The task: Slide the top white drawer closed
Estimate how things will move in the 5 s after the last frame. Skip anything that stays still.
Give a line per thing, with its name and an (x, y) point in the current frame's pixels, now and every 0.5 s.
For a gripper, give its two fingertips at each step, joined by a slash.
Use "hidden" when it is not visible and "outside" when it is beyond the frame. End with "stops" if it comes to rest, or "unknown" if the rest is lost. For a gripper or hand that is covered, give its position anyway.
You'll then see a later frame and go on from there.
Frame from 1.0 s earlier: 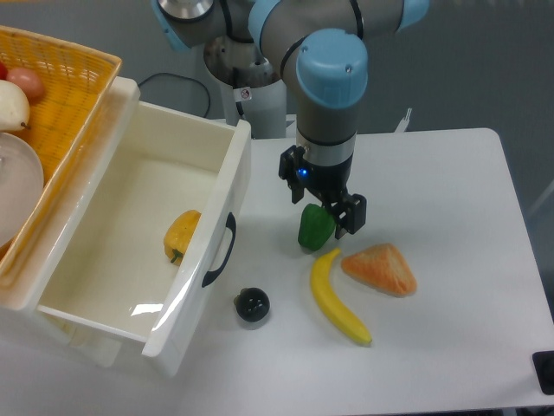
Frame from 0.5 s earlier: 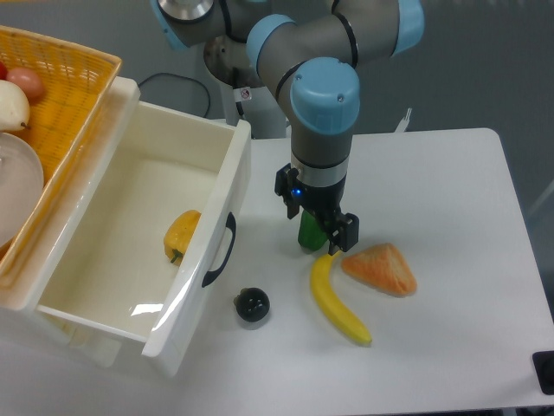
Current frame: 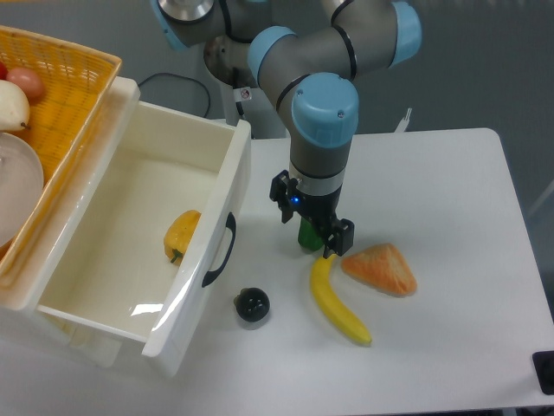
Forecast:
white drawer with black handle: (145, 234) (145, 234) (145, 234) (145, 234) (145, 234) (145, 234) (145, 234) (144, 233) (140, 233) (131, 231) (119, 226)
yellow bell pepper: (183, 236) (183, 236) (183, 236) (183, 236) (183, 236) (183, 236) (183, 236) (183, 236) (179, 235) (170, 233) (158, 228)
gripper: (329, 252)/(291, 220) (324, 259)/(283, 229) (329, 264)/(281, 245) (325, 273)/(275, 260) (316, 282)/(267, 269) (310, 284)/(262, 271) (297, 288)/(250, 274) (291, 289)/(244, 274) (289, 288)/(241, 273) (279, 285)/(233, 269) (268, 279)/(221, 262)

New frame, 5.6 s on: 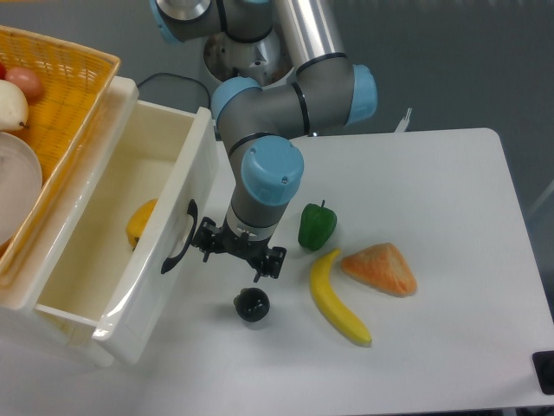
white drawer with black handle: (106, 221) (96, 218) (81, 213) (64, 208) (55, 206) (52, 205) stops
yellow bell pepper: (145, 224) (136, 220) (121, 215) (106, 211) hidden hidden hidden hidden hidden hidden hidden
gripper: (256, 276)/(210, 258) (245, 275)/(199, 256) (230, 273)/(185, 252) (213, 270)/(168, 247) (202, 267)/(158, 243) (197, 266)/(154, 242) (196, 266)/(153, 241) (222, 277)/(176, 253) (286, 259)/(243, 232) (354, 218)/(316, 188) (385, 186)/(355, 149)

